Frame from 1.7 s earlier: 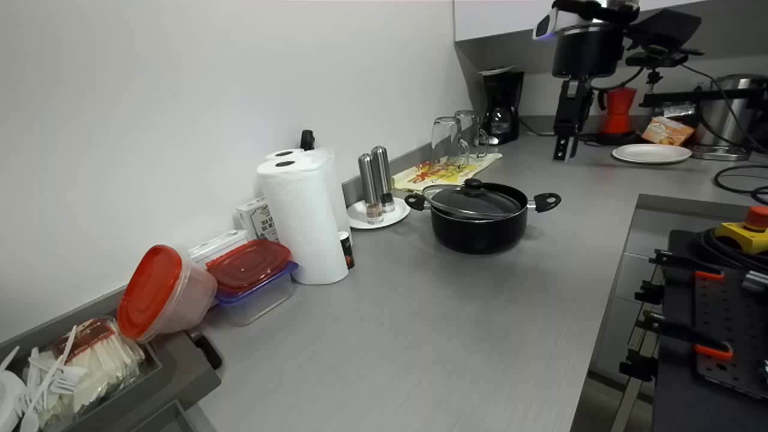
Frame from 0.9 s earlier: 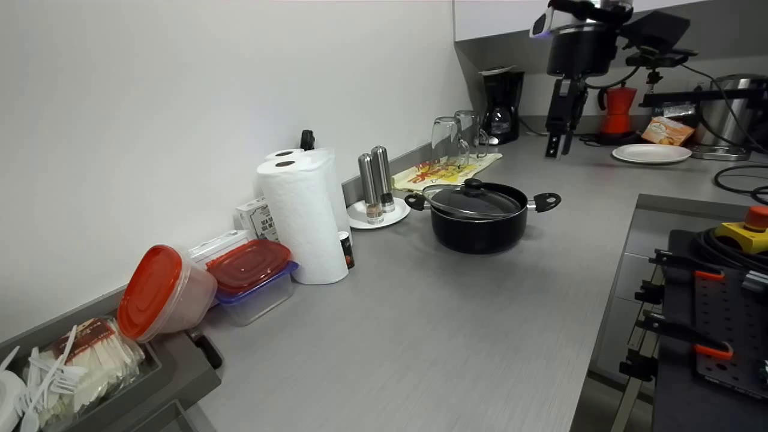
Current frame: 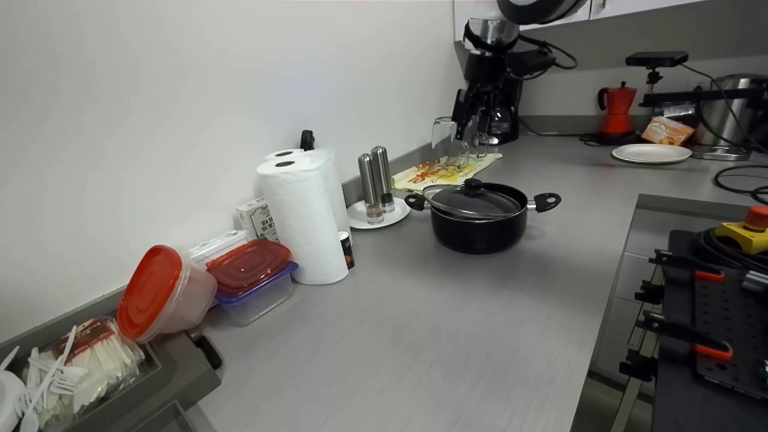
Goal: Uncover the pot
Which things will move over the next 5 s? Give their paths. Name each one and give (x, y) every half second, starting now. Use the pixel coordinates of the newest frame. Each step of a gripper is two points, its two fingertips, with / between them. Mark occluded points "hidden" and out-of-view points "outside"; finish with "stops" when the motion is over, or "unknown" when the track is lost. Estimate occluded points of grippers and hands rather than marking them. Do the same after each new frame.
gripper: (480, 132)/(460, 142) (488, 130)/(466, 139) (504, 153)/(481, 163) (491, 165)/(467, 174) (478, 172)/(454, 180) (475, 178)/(451, 187) (469, 175)/(446, 183) (469, 171)/(445, 179) (472, 168)/(447, 176) (479, 176)/(455, 185) (482, 179)/(458, 188)

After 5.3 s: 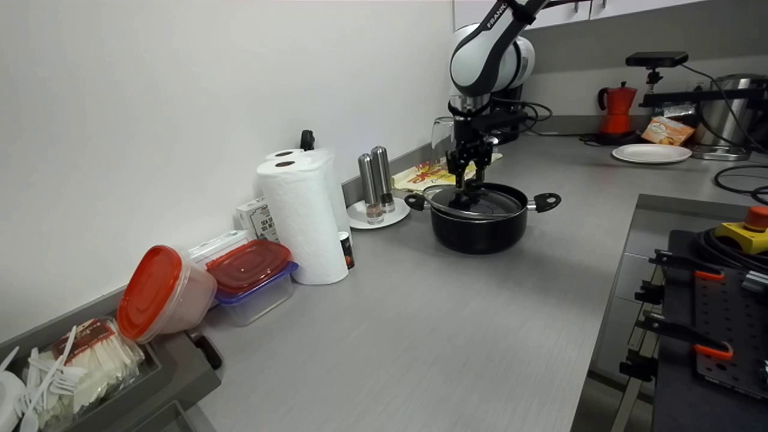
glass pot lid with black knob: (472, 200) (475, 202) (472, 198) (458, 181) (432, 197) (419, 247) (422, 296) (421, 315) (425, 316) stops
gripper: (480, 183)/(462, 190) (478, 184)/(466, 189) (476, 181)/(463, 186) (464, 162)/(451, 166) (435, 176)/(422, 181) (412, 217)/(402, 227) (414, 267)/(412, 286) (408, 282)/(408, 302) (416, 285)/(416, 304) (417, 287)/(415, 306) (420, 290)/(418, 309)

